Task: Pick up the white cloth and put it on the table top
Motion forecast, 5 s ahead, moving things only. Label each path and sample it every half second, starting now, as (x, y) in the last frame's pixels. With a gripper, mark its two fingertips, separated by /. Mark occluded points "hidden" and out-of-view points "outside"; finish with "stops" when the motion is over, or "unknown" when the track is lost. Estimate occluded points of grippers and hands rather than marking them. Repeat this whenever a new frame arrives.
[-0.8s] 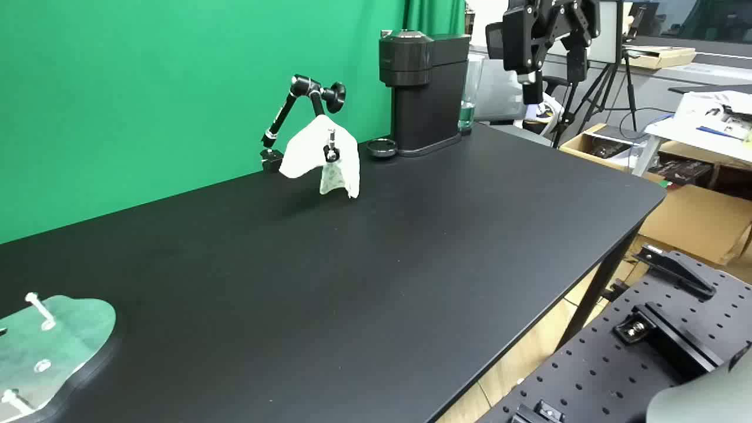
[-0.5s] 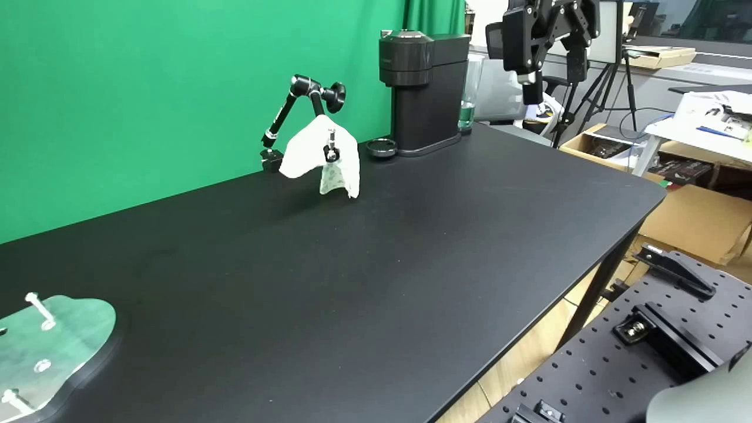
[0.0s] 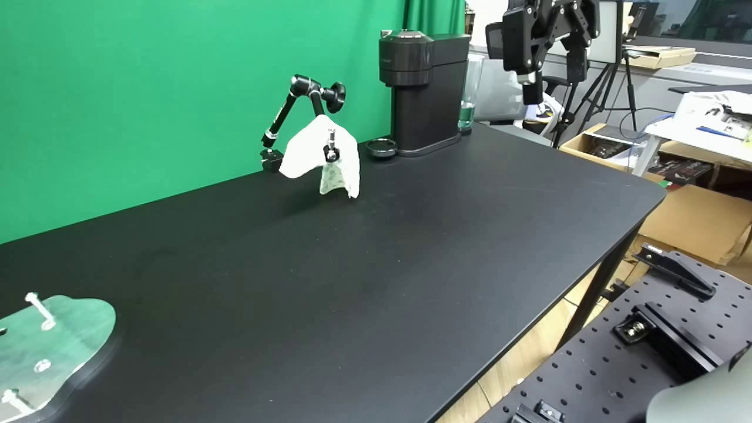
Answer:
white cloth: (325, 154) (325, 154) (325, 154) (325, 154) (325, 154) (325, 154) (330, 151) (335, 147) (340, 143) (359, 161) (381, 182)
black robot gripper: (532, 102)/(576, 81) (457, 88)/(499, 69) (367, 87)/(411, 71) (342, 96)/(388, 81) (324, 110)/(372, 96) (319, 121)/(360, 108) (328, 120)/(357, 110) (339, 116)/(357, 110) (351, 112)/(357, 109) (372, 115)/(378, 113) (394, 120)/(402, 117)

